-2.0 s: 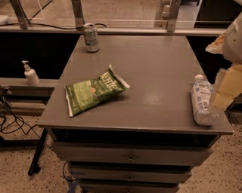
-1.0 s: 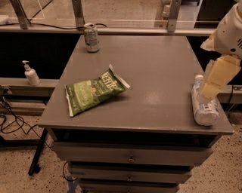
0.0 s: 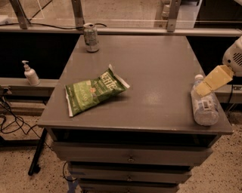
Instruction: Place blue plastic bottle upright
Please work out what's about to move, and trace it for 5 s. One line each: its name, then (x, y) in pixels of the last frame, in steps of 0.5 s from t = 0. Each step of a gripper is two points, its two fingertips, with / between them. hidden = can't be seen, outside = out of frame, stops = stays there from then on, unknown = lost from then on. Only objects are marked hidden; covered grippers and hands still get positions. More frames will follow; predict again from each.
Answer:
clear plastic bottle with blue label: (204, 101) (204, 101) (204, 101) (204, 101) (204, 101) (203, 102) (201, 103) (206, 99) (209, 81) (209, 65) (204, 58)
robot gripper with yellow fingers: (193, 96)/(229, 64) (195, 95)/(236, 73) (192, 89)/(240, 83) (186, 83)/(233, 82) (180, 82)/(227, 83) (179, 85)/(220, 86) (185, 91)/(209, 91) (191, 86)/(216, 86) (195, 70)/(218, 69) (195, 54)/(217, 53) (192, 46)/(212, 46)

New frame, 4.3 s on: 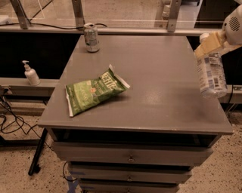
clear plastic bottle with blue label: (211, 68) (206, 60) (201, 53) (194, 43) (189, 39) (184, 35) (175, 30) (166, 27) (164, 30) (163, 35) (163, 38)
robot gripper with yellow fingers: (196, 57)/(219, 55) (193, 49)/(214, 48) (190, 41)/(209, 41) (185, 32)/(202, 31) (180, 27)/(197, 26) (176, 23)/(191, 22) (167, 20)/(180, 17) (157, 19)/(169, 13) (155, 24)/(166, 15) (155, 31)/(166, 21) (155, 35)/(167, 24)

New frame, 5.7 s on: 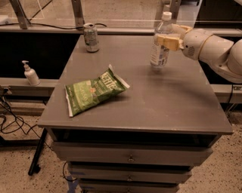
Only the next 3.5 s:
clear plastic bottle with blue label: (161, 41) (160, 45) (160, 46) (161, 47) (162, 47) (161, 48) stops
robot gripper with yellow fingers: (155, 39)/(166, 27) (154, 43)/(165, 30) (153, 44)/(165, 32) (152, 46)/(166, 32) (149, 50)/(171, 31) (150, 54)/(182, 30) (155, 52)/(191, 29) (175, 46)/(214, 28)

